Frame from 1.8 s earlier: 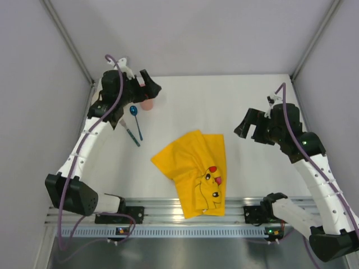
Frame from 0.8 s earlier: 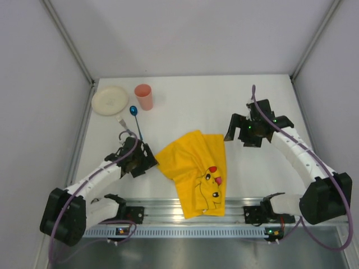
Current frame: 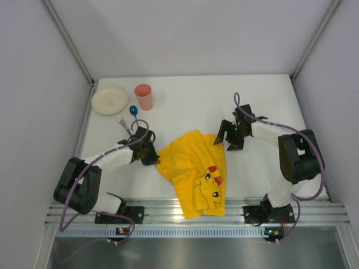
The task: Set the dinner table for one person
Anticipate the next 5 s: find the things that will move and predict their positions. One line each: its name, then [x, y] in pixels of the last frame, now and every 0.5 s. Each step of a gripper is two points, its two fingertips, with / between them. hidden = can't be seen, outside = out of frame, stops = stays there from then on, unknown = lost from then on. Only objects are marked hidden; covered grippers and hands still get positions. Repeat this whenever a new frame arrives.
yellow Pikachu placemat: [197, 170] [196, 165] [205, 136] [206, 132] [206, 132] [208, 131] [208, 132] [214, 139] [214, 143] stops
robot's left gripper: [159, 162]/[159, 162] [158, 150]/[158, 150] [163, 117]/[163, 117] [158, 119]/[170, 116] [169, 162]/[180, 160] [186, 154]/[186, 154] [180, 152]/[180, 152] [160, 145]/[160, 145] [154, 151]/[164, 149] [141, 106]/[154, 101] [135, 96]/[145, 90]
robot's right gripper: [215, 144]/[227, 149] [221, 141]/[221, 141] [253, 106]/[253, 106] [244, 117]/[262, 123] [235, 141]/[250, 150] [233, 134]/[238, 139] [238, 139]/[238, 139] [268, 144]/[268, 145] [262, 142]/[279, 149] [257, 127]/[275, 135] [257, 131]/[276, 139]

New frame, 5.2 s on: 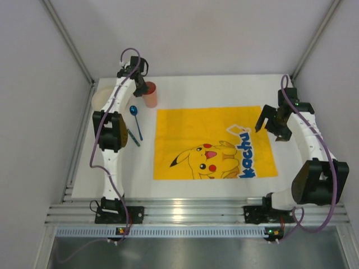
pink cup: [149, 94] [161, 96] [200, 119] [202, 126] [223, 120] [248, 113] stops
blue spoon: [136, 121] [136, 121] [136, 121] [136, 121] [136, 121] [136, 121] [136, 121] [137, 121] [138, 120] [144, 118] [177, 108]
robot's left gripper: [141, 96]/[143, 95] [153, 95]/[154, 95] [191, 115]/[192, 115] [194, 121]/[194, 121] [182, 106]/[195, 107] [140, 115]/[152, 114] [135, 117]/[146, 115] [131, 116]/[140, 114] [136, 115]/[139, 114] [140, 114]/[140, 114] [176, 98]/[176, 98]
robot's right gripper: [257, 132]/[276, 139] [238, 108]/[257, 113] [207, 111]/[223, 114] [208, 124]/[209, 124] [230, 112]/[231, 112] [256, 114]/[257, 114] [253, 108]/[263, 111] [255, 99]/[269, 104] [259, 120]/[274, 123] [256, 117]/[272, 120] [215, 115]/[234, 119]

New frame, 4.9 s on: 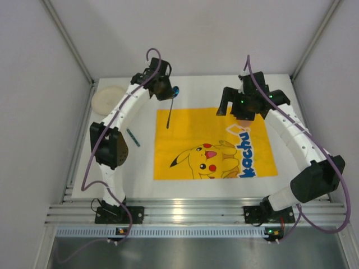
blue spoon: [172, 104] [206, 136] [218, 147] [218, 147] [218, 147] [217, 147] [216, 146] [211, 144] [211, 135] [232, 145] [236, 148]
robot's left gripper: [171, 98]/[171, 98] [200, 109]/[200, 109] [189, 136]/[192, 136] [190, 142]/[191, 142] [189, 141]/[191, 141] [187, 141]/[189, 141] [185, 144]/[187, 144] [184, 144]/[185, 144] [191, 129]/[194, 130] [188, 138]/[191, 139] [186, 144]/[188, 144]
robot's right gripper: [217, 114]/[236, 117] [205, 115]/[221, 119] [218, 141]/[234, 146] [230, 142]/[243, 144] [231, 141]/[238, 142] [229, 140]/[236, 141] [229, 142]/[233, 143] [229, 140]/[231, 140] [228, 120]/[228, 120] [241, 125]/[241, 125] [241, 130]/[241, 130]

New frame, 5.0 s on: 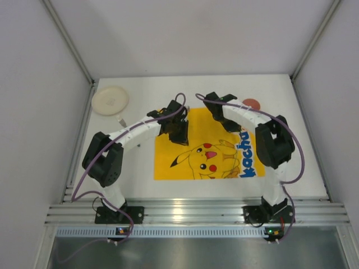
blue spoon: [236, 148] [234, 145] [236, 144] [237, 143] [237, 143] [237, 143] [236, 143] [235, 143] [237, 142] [238, 142] [241, 142]
green-handled fork: [128, 131] [128, 131] [128, 131] [128, 131] [128, 131] [130, 131] [163, 130] [169, 143] [168, 144] [169, 141] [168, 141]
robot's left gripper: [186, 144]/[188, 145] [186, 145]/[187, 145] [176, 140]/[178, 140] [123, 129]/[134, 125] [125, 135]/[133, 132] [131, 132]/[131, 132] [165, 131]/[166, 131] [169, 146]/[170, 146] [168, 146]/[168, 146] [168, 143]/[169, 143] [168, 142]/[168, 142]
robot's right gripper: [240, 129]/[240, 129] [233, 126]/[234, 125] [212, 119]/[229, 110] [200, 128]/[219, 119] [211, 142]/[230, 132] [222, 156]/[241, 148] [235, 159]/[236, 159] [229, 157]/[229, 157] [233, 155]/[233, 155] [238, 157]/[238, 157] [240, 157]/[242, 158]

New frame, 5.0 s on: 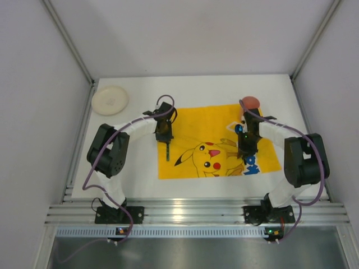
blue spoon: [241, 142] [237, 143] [234, 142] stops
green-handled fork: [168, 141] [163, 144] [155, 135] [160, 144] [162, 149] stops
robot's left gripper: [168, 142]/[168, 142] [163, 145]/[163, 145] [156, 137]/[156, 137] [161, 146]/[161, 146] [161, 150]/[163, 149] [135, 121]/[146, 117] [107, 120]/[115, 111] [106, 113]/[111, 104] [106, 114]/[111, 105] [100, 116]/[106, 106] [100, 125]/[105, 115]
robot's right gripper: [238, 157]/[242, 158] [213, 130]/[230, 130] [216, 139]/[234, 139] [218, 143]/[236, 144] [219, 146]/[237, 146] [219, 146]/[237, 146] [221, 144]/[240, 144] [226, 143]/[245, 145] stops

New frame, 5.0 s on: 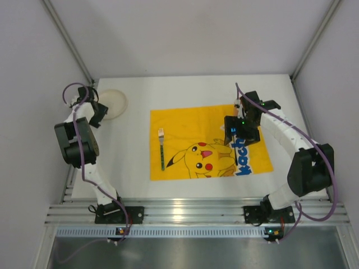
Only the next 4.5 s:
cream plate: [109, 104] [112, 103] [135, 99] [183, 110] [205, 143] [202, 144] [200, 140] stops
robot's left gripper: [100, 125]/[105, 115] [105, 117]/[105, 116] [116, 110]/[116, 110] [177, 110]/[177, 110] [183, 148]/[183, 148] [182, 140]/[182, 140] [175, 143]/[182, 142] [160, 130]/[180, 129] [116, 149]/[136, 146] [115, 146]/[137, 144]
robot's right gripper: [226, 144]/[244, 145] [225, 146]/[244, 146] [225, 143]/[243, 144] [227, 134]/[245, 135] [235, 152]/[254, 153] [237, 159]/[256, 160] [239, 161]/[258, 162] [256, 143]/[275, 145] [263, 161]/[279, 169] [256, 164]/[272, 172]

